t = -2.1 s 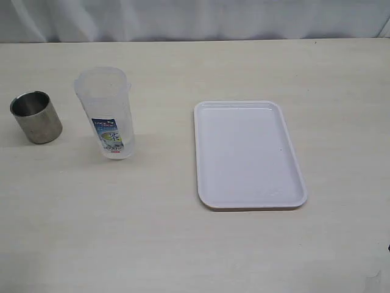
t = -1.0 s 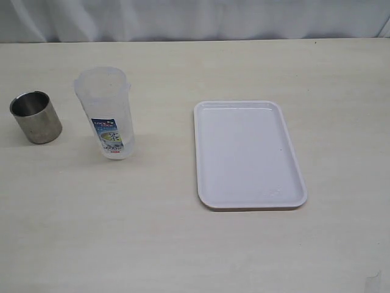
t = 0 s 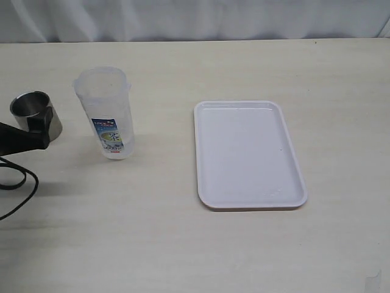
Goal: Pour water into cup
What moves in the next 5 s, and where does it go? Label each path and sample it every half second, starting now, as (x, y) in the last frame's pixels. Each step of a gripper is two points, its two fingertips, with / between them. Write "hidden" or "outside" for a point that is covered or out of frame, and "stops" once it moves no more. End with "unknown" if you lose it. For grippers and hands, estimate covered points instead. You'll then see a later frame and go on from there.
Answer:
stainless steel cup: (37, 117) (37, 117) (37, 117) (37, 117) (37, 117) (37, 117) (36, 116) (41, 115) (48, 115) stops
robot's left gripper: outside/(50, 110) (6, 111)/(59, 113) (12, 105)/(63, 107) (10, 114)/(61, 113) (15, 112)/(65, 112) (16, 113)/(65, 114) (16, 111)/(66, 111) (28, 111)/(62, 112) (40, 111)/(72, 112) stops
robot's right gripper: outside outside outside outside outside outside outside outside outside (316, 95)/outside (216, 110)/(250, 64)

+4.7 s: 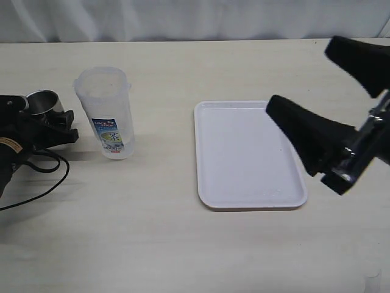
robot's right gripper: (262, 104)/(317, 50) (190, 119)/(217, 76) (139, 123)/(161, 80) (119, 133)/(141, 94) (108, 130)/(130, 88) (89, 139)/(110, 97) (84, 142)/(105, 100) (80, 137)/(104, 98) (76, 132)/(103, 95) (79, 127)/(107, 93) (83, 123)/(103, 96)

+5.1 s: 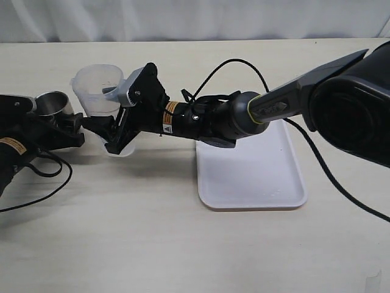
stainless steel cup: (56, 115) (74, 114) (104, 114) (114, 117) (119, 119) (120, 120) (120, 120) (121, 118) (122, 116) stops
clear plastic pitcher with blue label: (106, 110) (125, 78) (139, 68) (144, 66) (141, 68) (140, 68) (140, 65) (142, 65) (142, 67) (143, 68) (144, 69)
robot's left gripper: (52, 111)/(83, 115) (72, 109)/(100, 118) (111, 107)/(132, 123) (121, 111)/(140, 130) (126, 112)/(145, 133) (126, 112)/(145, 134) (127, 113)/(146, 135) (127, 112)/(146, 133) (130, 109)/(148, 131) stops
robot's right gripper: (84, 122)/(104, 95) (98, 87)/(121, 61) (114, 78)/(137, 53) (122, 75)/(143, 50) (120, 87)/(138, 58) (121, 89)/(136, 56) (124, 85)/(138, 50) (129, 89)/(140, 52) (132, 90)/(138, 51) (134, 90)/(136, 51) (135, 90)/(135, 51)

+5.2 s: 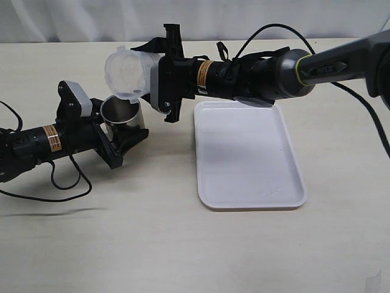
stainless steel cup: (123, 115) (123, 115) (123, 115) (123, 115) (127, 118) (127, 115) (136, 118) (136, 118) (131, 116) stops
clear plastic pitcher with blue label: (144, 70) (145, 70) (145, 68) (144, 64) (144, 64) (144, 64) (145, 64) (146, 64) stops
robot's left gripper: (131, 108)/(148, 131) (130, 108)/(148, 131) (130, 108)/(148, 131) (131, 108)/(148, 131) (136, 111)/(152, 135) (136, 108)/(153, 131) (146, 110)/(161, 135) (145, 109)/(161, 134) (141, 108)/(157, 132) stops
robot's right gripper: (136, 90)/(134, 51) (137, 88)/(134, 49) (137, 85)/(133, 47) (136, 81)/(132, 42) (137, 81)/(132, 42) (138, 81)/(131, 42) (138, 80)/(130, 42) (140, 80)/(130, 43) (143, 81)/(132, 45) (144, 79)/(132, 44) (144, 76)/(131, 42)

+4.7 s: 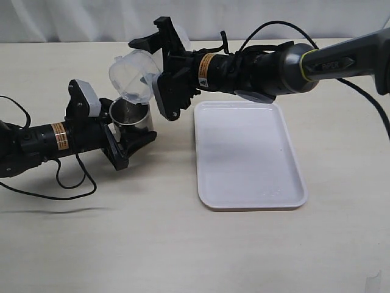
clear plastic pitcher with blue label: (149, 63) (149, 62) (149, 61) (149, 59) (148, 58) (148, 58) (148, 58) (148, 58) (146, 59) (176, 22) (243, 22)
robot's right gripper: (144, 79)/(132, 44) (145, 75)/(131, 42) (145, 74)/(130, 42) (145, 73)/(128, 43) (145, 72)/(128, 42) (145, 72)/(128, 42) (145, 72)/(128, 42) (145, 72)/(128, 42) (138, 77)/(135, 37) (145, 20)/outside (210, 16)/(241, 1)

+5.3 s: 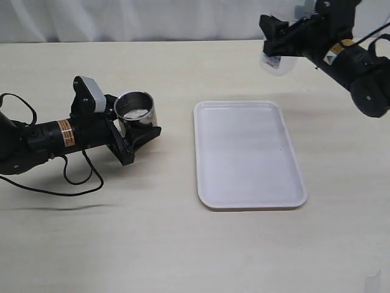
clear plastic pitcher with blue label: (288, 29) (352, 62) (348, 57) (325, 43) (307, 46) (306, 49) stops
robot's right gripper: (261, 19)/(294, 11) (327, 53)/(362, 51) (324, 52)/(356, 51) (302, 18)/(333, 15) (287, 41)/(315, 38) (284, 42)/(315, 38) (280, 43)/(316, 37) (281, 42)/(321, 35) (288, 30)/(329, 23) (286, 38)/(328, 32) (291, 39)/(336, 30)

